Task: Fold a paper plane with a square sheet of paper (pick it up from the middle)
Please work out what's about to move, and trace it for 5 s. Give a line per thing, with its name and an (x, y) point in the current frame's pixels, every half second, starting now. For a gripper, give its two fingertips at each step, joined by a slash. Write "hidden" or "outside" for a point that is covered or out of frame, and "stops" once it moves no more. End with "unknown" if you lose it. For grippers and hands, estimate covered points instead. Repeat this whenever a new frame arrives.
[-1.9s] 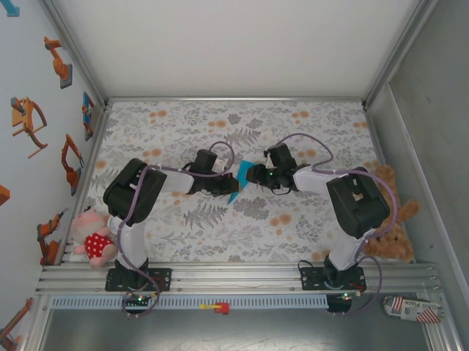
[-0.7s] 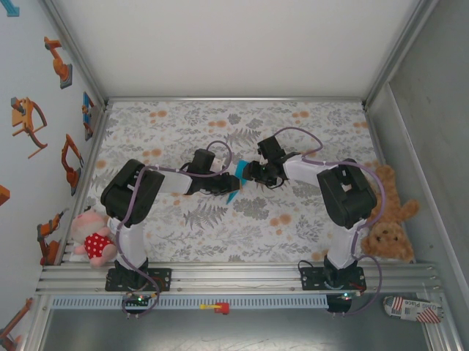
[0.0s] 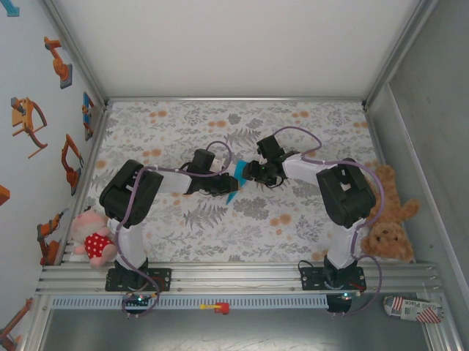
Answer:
robot's right gripper: (245, 177)/(256, 180) (242, 178)/(254, 180) (238, 176)/(250, 178) (238, 176)/(250, 177) (238, 176)/(250, 177) (238, 175)/(250, 178) (238, 176)/(250, 177) (240, 176)/(250, 178) (240, 175)/(251, 177) (240, 170)/(245, 171) (237, 175)/(239, 176)

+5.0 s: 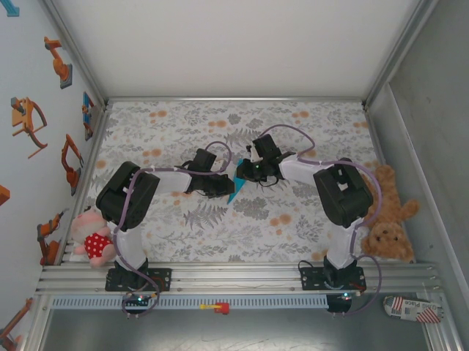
robot's left gripper: (233, 192)/(235, 192) (233, 192)/(235, 192) (233, 193)/(235, 192) (233, 192)/(236, 192) (229, 186)/(233, 185) (236, 188)/(237, 188) (236, 192)/(237, 192) (237, 194)/(238, 194) (236, 196)/(237, 196) (234, 201)/(235, 201) (230, 208)/(231, 208)

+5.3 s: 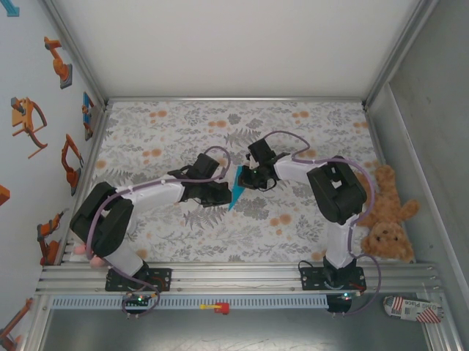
robot's left gripper: (230, 201)/(231, 201) (232, 198)/(233, 198) (231, 200)/(231, 200) (231, 200)/(231, 200) (236, 192)/(237, 191) (235, 191)/(235, 191) (235, 191)/(235, 191) (234, 191)/(235, 191) (233, 187)/(234, 187) (232, 188)/(232, 188) (200, 165)/(215, 160)
robot's right gripper: (239, 185)/(240, 185) (235, 188)/(236, 188) (239, 170)/(241, 171) (236, 177)/(238, 177) (237, 178)/(238, 178) (237, 177)/(239, 177) (241, 178)/(242, 179) (240, 181)/(241, 181) (249, 168)/(249, 168) (266, 156)/(267, 157) (253, 161)/(263, 165)

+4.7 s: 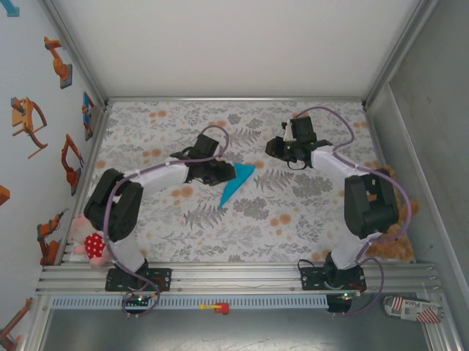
blue folded paper plane: (237, 181) (237, 181) (237, 182) (236, 183) (226, 179) (216, 175) (217, 176) (223, 179) stops
robot's left gripper: (227, 179)/(234, 177) (179, 175)/(201, 167) (168, 181)/(191, 173) (168, 182)/(191, 174) (163, 182)/(185, 172) (160, 189)/(180, 176) (184, 188)/(198, 178) (203, 181)/(211, 176) (212, 181)/(216, 178) (213, 176)/(213, 176) (211, 177)/(211, 177)
robot's right gripper: (267, 149)/(271, 151) (240, 172)/(252, 176) (236, 179)/(247, 184) (242, 183)/(244, 184) (238, 174)/(238, 174) (222, 162)/(222, 162) (229, 175)/(229, 175) (233, 176)/(233, 176) (233, 176)/(233, 176) (237, 174)/(238, 174) (239, 175)/(241, 176)

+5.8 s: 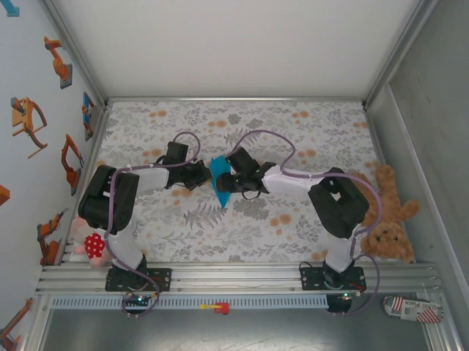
blue folded paper plane: (224, 178) (224, 178) (224, 178) (227, 176) (232, 169) (240, 161) (247, 152) (247, 148) stops
robot's left gripper: (212, 178)/(213, 177) (212, 178)/(213, 178) (212, 178)/(213, 178) (209, 181)/(214, 178) (178, 175)/(194, 166) (170, 181)/(190, 170) (169, 182)/(190, 171) (170, 183)/(190, 172) (170, 184)/(190, 173) (153, 160)/(175, 149) (120, 169)/(145, 159)
robot's right gripper: (219, 185)/(230, 185) (215, 185)/(227, 185) (219, 188)/(227, 187) (224, 188)/(227, 188) (244, 166)/(244, 166) (251, 158)/(252, 158) (249, 159)/(254, 158) (248, 156)/(255, 156) (247, 154)/(255, 154) (251, 131)/(264, 132) (305, 151)/(333, 155)

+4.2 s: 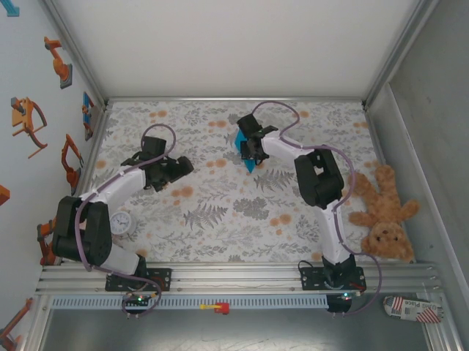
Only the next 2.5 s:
robot's left gripper: (168, 180)/(189, 170) (135, 155)/(159, 144) (116, 168)/(142, 160) (122, 169)/(147, 165) (132, 165)/(156, 164) (132, 163)/(156, 162)
robot's right gripper: (247, 154)/(256, 154) (273, 127)/(294, 129) (320, 164)/(347, 169) (323, 164)/(349, 169) (319, 163)/(344, 167) (319, 162)/(344, 166)

